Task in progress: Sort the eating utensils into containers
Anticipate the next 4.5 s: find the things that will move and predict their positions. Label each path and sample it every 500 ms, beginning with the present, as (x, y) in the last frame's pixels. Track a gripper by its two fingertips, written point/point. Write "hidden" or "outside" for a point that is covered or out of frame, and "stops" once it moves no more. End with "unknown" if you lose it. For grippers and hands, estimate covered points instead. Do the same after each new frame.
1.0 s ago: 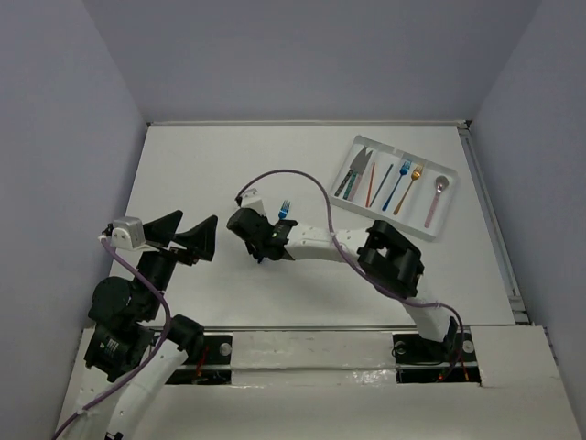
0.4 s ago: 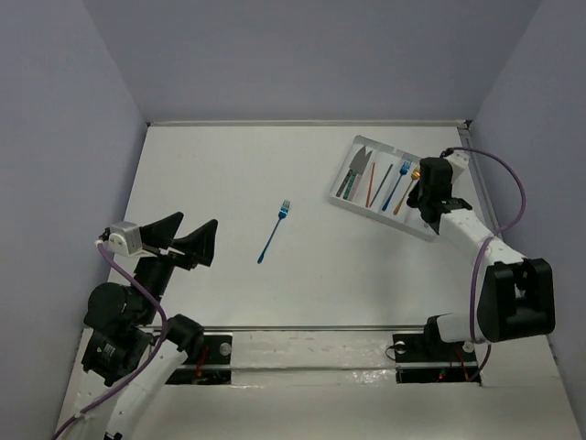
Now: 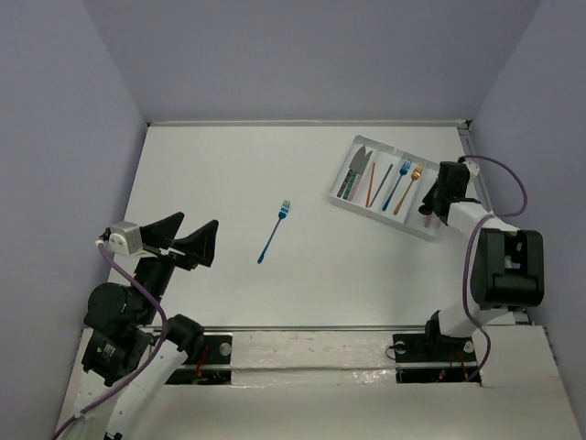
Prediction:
blue fork: (275, 230) (275, 230) (275, 230) (274, 230) (272, 230) (317, 221) (406, 192) (401, 189) (399, 193) (398, 194)
dark purple spoon: (432, 192) (427, 198) (424, 202) stops
right gripper: (427, 203)/(431, 201) (359, 214)/(369, 213) (293, 235)/(309, 234) (263, 244)/(277, 240) (269, 238)/(276, 237) (313, 224)/(320, 224) (402, 187)/(408, 189) (398, 181)/(406, 185) (402, 173)/(417, 183) (407, 181)/(432, 184)

